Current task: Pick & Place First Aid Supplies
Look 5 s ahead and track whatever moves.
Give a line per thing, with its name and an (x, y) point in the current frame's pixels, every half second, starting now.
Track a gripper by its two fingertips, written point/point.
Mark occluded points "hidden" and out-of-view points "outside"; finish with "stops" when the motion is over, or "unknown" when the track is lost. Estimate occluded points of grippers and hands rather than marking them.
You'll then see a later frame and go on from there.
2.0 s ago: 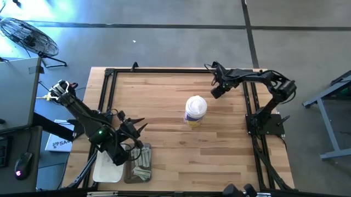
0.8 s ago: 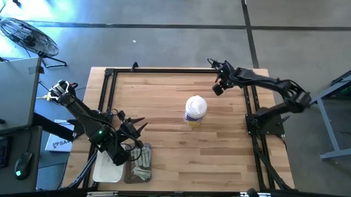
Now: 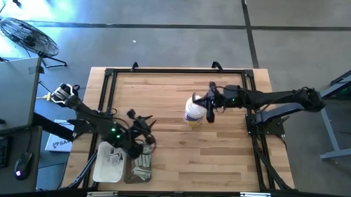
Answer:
small white wipe packet: (194, 97) (195, 146) (197, 151) (196, 149) (194, 147) (183, 149) (171, 151) (146, 155) (117, 159) hidden hidden
robot's left gripper: (153, 116)/(156, 120) (177, 134)/(177, 141) (190, 144)/(187, 153) (193, 140)/(189, 149) (193, 146)/(188, 154) (191, 149)/(191, 150) (184, 150)/(184, 150) (140, 156)/(140, 156) (113, 153)/(113, 153) (113, 150)/(114, 151) (116, 149)/(118, 152)
robot's right gripper: (194, 100)/(194, 100) (198, 150)/(198, 150) (200, 157)/(200, 157) (198, 155)/(198, 155) (195, 152)/(195, 152) (193, 149)/(193, 149) (195, 153)/(192, 147) (192, 146)/(189, 138) (189, 137)/(187, 129) (187, 132)/(186, 124) (192, 129)/(191, 120)

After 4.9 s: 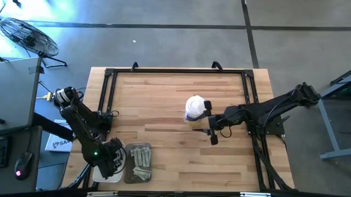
white disinfecting wipes canister: (195, 111) (195, 109) (195, 108) (181, 108) (172, 108) stops
robot's left gripper: (111, 151)/(113, 154) (133, 139)/(134, 143) (134, 137)/(135, 141) (137, 135)/(139, 139) (143, 123)/(146, 126) (164, 137)/(165, 141) (171, 136)/(170, 140) (168, 131)/(167, 135) (154, 120)/(154, 124) (143, 115)/(143, 119) (140, 122)/(139, 126)
robot's right gripper: (191, 130)/(189, 122) (200, 122)/(201, 114) (208, 116)/(210, 109) (197, 113)/(199, 107) (187, 119)/(187, 112) (201, 117)/(202, 111) (214, 112)/(214, 110) (220, 113)/(220, 113) (221, 115)/(221, 115) (221, 113)/(221, 112) (221, 110)/(221, 110)

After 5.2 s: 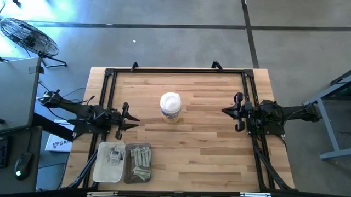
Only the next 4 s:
robot's left gripper: (139, 121)/(138, 125) (137, 122)/(136, 126) (140, 108)/(140, 112) (140, 106)/(140, 110) (140, 111)/(140, 112) stops

